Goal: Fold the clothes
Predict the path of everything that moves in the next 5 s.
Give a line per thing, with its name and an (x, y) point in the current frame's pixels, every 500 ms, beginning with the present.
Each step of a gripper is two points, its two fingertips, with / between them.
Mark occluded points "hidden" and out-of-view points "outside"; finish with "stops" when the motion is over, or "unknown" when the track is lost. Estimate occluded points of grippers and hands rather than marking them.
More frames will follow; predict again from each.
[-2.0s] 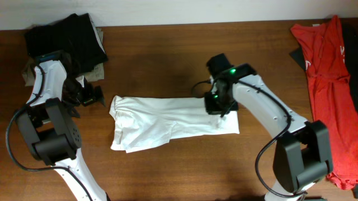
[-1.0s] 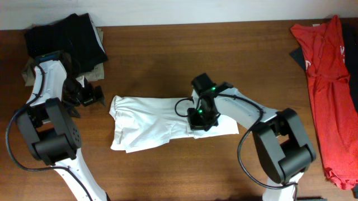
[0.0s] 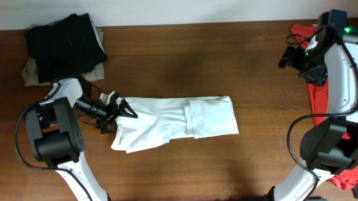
white T-shirt with green print: (169, 121) (140, 111) (135, 107) (148, 108) (160, 108) (160, 109) (160, 109) (160, 109) (160, 110) (161, 110) (155, 96)
robot's left gripper: (122, 130)/(136, 117) (103, 114)/(104, 114) (122, 95)/(123, 95) (161, 110)/(164, 110) (175, 105)/(184, 104) (164, 93)/(166, 92) (194, 94)/(194, 94) (174, 102)/(175, 102) (195, 117)/(195, 117) (119, 94)/(142, 88) (125, 107)/(141, 99)

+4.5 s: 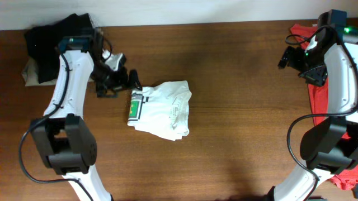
white T-shirt with green print: (161, 110) (155, 96) (149, 83) (128, 64) (97, 43) (78, 35) (77, 41) stops
robot's left gripper: (119, 94)/(142, 88) (125, 107)/(141, 99) (142, 103)/(143, 103) (112, 28)/(113, 28) (74, 26)/(75, 26) (44, 55)/(53, 47) (62, 56)/(62, 56) (34, 15)/(34, 15) (35, 25)/(63, 11) (44, 137)/(84, 121) (76, 145)/(107, 135)

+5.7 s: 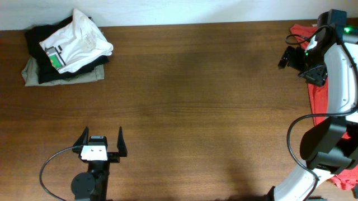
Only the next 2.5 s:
robot's right gripper: (280, 68)/(306, 81) (278, 67)/(304, 80) (266, 58)/(298, 66) (245, 121)/(271, 117) (245, 123)/(271, 121) (245, 123)/(271, 121)

